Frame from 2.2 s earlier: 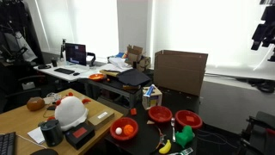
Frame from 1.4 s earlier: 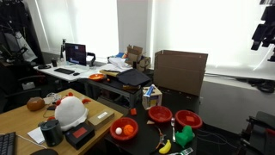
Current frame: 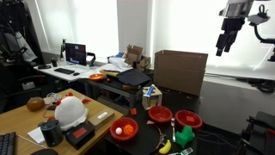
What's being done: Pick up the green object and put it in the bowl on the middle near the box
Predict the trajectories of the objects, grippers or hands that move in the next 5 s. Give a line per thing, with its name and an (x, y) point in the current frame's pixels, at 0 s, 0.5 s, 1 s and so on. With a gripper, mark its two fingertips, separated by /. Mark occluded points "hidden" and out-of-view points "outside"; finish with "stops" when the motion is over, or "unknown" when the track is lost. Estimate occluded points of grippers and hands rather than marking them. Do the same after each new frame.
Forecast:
gripper: (225, 52)/(219, 56) (204, 62)/(199, 66) (191, 79)/(187, 85) (184, 88)/(180, 95) (186, 99)/(182, 106) (186, 108)/(186, 115) (186, 113)/(189, 120) (185, 122)/(189, 129) (186, 128)/(194, 134) (182, 128)/(191, 133) (176, 125)/(184, 131)

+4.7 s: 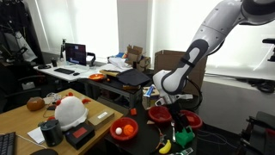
green plush toy: (185, 136) (185, 136) (185, 136) (185, 137) (184, 137) (186, 138) (187, 138) (186, 136) (178, 125) (170, 114) (161, 106)
gripper: (180, 127)/(189, 132) (177, 126)/(185, 132) (180, 127)/(188, 133) (182, 128)/(190, 135) (185, 130)/(193, 137) (187, 132)/(192, 137) (189, 134)/(191, 136) (189, 134)/(189, 135) (182, 127)/(182, 127) (173, 112)/(173, 112) (165, 105)/(164, 106)

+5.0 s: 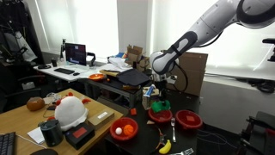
green plush toy: (161, 106) (160, 105) (162, 104) (164, 106) (168, 109) (170, 111) stops
red bowl: (160, 115) (160, 115) (160, 115) (160, 115) (165, 115) stops
gripper: (165, 105)/(164, 106) (163, 104)/(163, 105) (165, 103)/(165, 104) (168, 105)/(167, 106) (169, 105)/(168, 109) (169, 103)/(167, 111) (168, 104)/(167, 111) (166, 106)/(165, 113) (166, 110)/(165, 117) (165, 107)/(164, 114) (167, 97)/(168, 103)

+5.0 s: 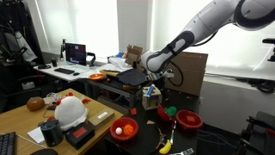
green plush toy: (170, 112) (170, 112) (170, 112) (170, 112) (170, 112) (170, 113) (170, 114) (169, 113) (163, 111) (159, 107) (160, 102)
red bowl: (167, 114) (167, 114) (167, 114) (167, 114) (167, 114) (168, 115) (167, 116) (165, 116) (159, 114) stops
gripper: (167, 97)/(168, 103) (171, 100)/(175, 105) (171, 107)/(175, 112) (170, 108)/(175, 113) (169, 110)/(174, 114) (168, 111)/(173, 115) (169, 114)/(171, 117) (167, 115)/(168, 115) (159, 111)/(159, 111) (156, 105)/(156, 106) (158, 100)/(159, 101)

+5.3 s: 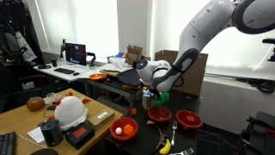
green plush toy: (162, 99) (163, 103) (162, 109) (159, 112) (158, 111) (157, 110) (158, 109) (159, 110) stops
gripper: (159, 98)/(159, 99) (161, 102)/(161, 103) (160, 108)/(160, 109) (157, 110)/(157, 111) (156, 106)/(156, 107) (155, 107)/(155, 108) (156, 106)/(156, 107) (157, 107)/(157, 108) (159, 104)/(158, 110) (159, 99)/(157, 108) (162, 91)/(160, 99)

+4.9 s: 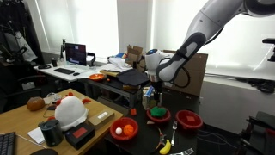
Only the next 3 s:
gripper: (160, 93)/(158, 102) (167, 85)/(166, 93) (175, 79)/(172, 85) (180, 71)/(174, 75) (183, 67)/(177, 71) (187, 66)/(181, 69) (189, 62)/(182, 65)

